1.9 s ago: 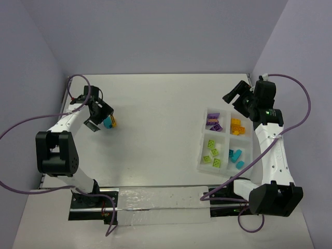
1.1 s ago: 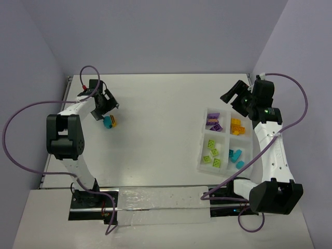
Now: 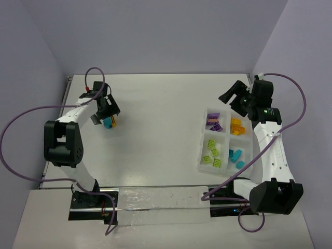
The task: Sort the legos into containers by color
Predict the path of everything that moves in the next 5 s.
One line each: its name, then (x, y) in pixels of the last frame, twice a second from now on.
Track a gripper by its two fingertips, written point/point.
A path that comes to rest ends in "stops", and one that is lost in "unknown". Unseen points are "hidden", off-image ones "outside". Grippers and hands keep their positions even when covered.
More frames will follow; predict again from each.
rounded teal lego: (108, 122) (108, 122) (112, 124) (121, 129) (122, 130) (123, 130) (129, 124) (147, 111) (156, 118) (156, 118) (160, 121)
yellow lego with black stripes: (113, 121) (113, 121) (117, 122) (123, 125) hidden hidden hidden (150, 105) (159, 113) (160, 113) (187, 111)
left gripper: (96, 124)/(119, 113) (91, 119)/(112, 105) (102, 123)/(121, 112) (107, 132)/(130, 123) (109, 134)/(133, 128) (111, 131)/(131, 127) (120, 125)/(135, 122) (145, 115)/(151, 111) (152, 122)/(160, 119) (152, 122)/(160, 119) (156, 124)/(164, 121)
right gripper: (220, 100)/(231, 106) (217, 100)/(229, 106) (217, 100)/(228, 106) (216, 100)/(228, 106) (216, 100)/(228, 106) (215, 100)/(227, 107) (204, 101)/(216, 109) (170, 105)/(180, 112) (156, 103)/(165, 110) (157, 107)/(164, 111) (184, 107)/(190, 111)

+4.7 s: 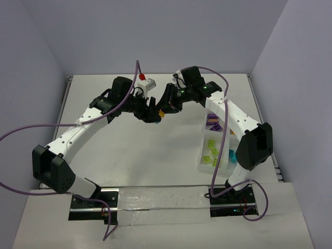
rounded teal lego: (156, 118) (162, 122) (171, 126) (188, 131) (191, 133) (194, 135) (196, 135) (196, 132) (196, 129) (227, 130) (236, 152)
yellow lego with black stripes: (160, 113) (200, 111) (230, 112) (241, 119) hidden hidden hidden hidden hidden (236, 119) (236, 119)
left gripper: (153, 122)/(160, 119) (158, 125)/(167, 122) (168, 127)/(176, 125) (184, 131)/(194, 131) (187, 134)/(196, 134) (190, 137)/(199, 136) (192, 138)/(201, 136) (190, 139)/(200, 129) (189, 140)/(200, 122) (174, 131)/(182, 126) (159, 120)/(166, 116)
right gripper: (157, 108)/(164, 112) (197, 106)/(203, 111) (227, 107)/(233, 113) (235, 114)/(243, 121) (223, 117)/(232, 126) (212, 121)/(221, 130) (202, 124)/(211, 134) (200, 125)/(207, 133) (198, 126)/(203, 132) (226, 127)/(232, 135) (230, 139)/(241, 153)

